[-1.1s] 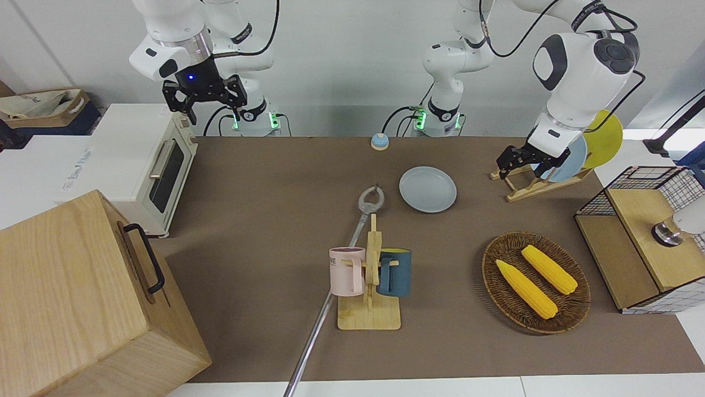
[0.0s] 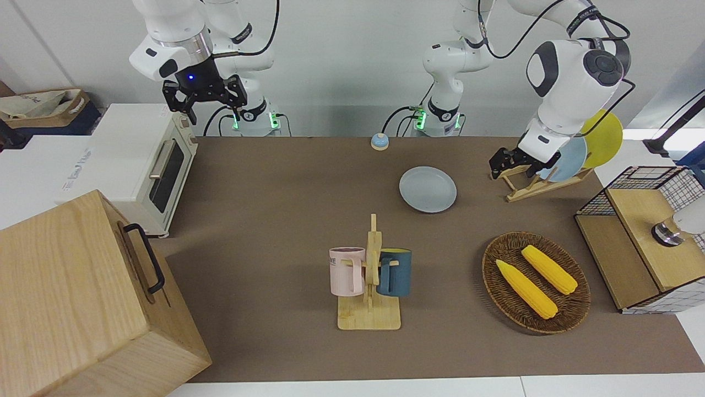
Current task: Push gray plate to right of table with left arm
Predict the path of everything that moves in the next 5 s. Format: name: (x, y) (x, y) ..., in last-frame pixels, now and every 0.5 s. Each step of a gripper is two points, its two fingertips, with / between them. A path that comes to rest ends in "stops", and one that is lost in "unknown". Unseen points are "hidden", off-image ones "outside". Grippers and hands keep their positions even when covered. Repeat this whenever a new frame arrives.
gray plate: (427, 189) (427, 189) (427, 189) (427, 189) (427, 189) (427, 189) (425, 189) (423, 189) (420, 189) (411, 189) (396, 189)
right gripper: (493, 179)/(529, 178) (478, 178)/(511, 177) (464, 181)/(495, 180) (455, 184)/(482, 183) (447, 187)/(472, 187) (440, 190)/(461, 190) (440, 191)/(456, 191) (441, 192)/(451, 191) (442, 192)/(446, 191) (433, 191)/(438, 190) (418, 191)/(423, 190)

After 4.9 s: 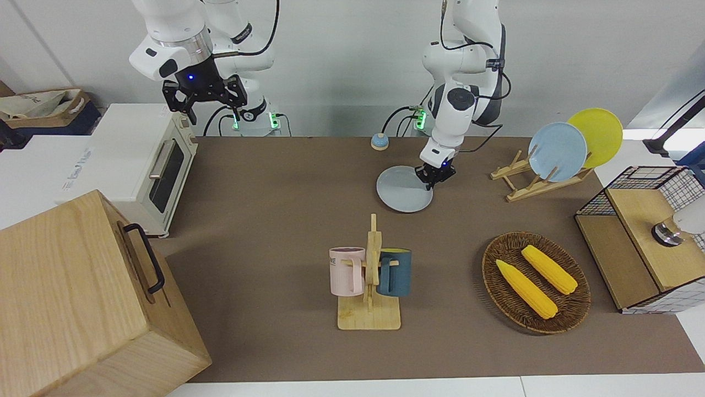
gray plate: (404, 189) (374, 191) (355, 191) (336, 191) (321, 191) (315, 190) (308, 190) stops
right gripper: (426, 191)/(431, 190) (396, 191)/(401, 190) (378, 190)/(382, 189) (360, 189)/(364, 188) (345, 188)/(351, 187) (335, 188)/(351, 185) (326, 188)/(352, 183) (339, 189)/(371, 182) (420, 182)/(455, 177) (459, 181)/(496, 176) (486, 183)/(522, 180)

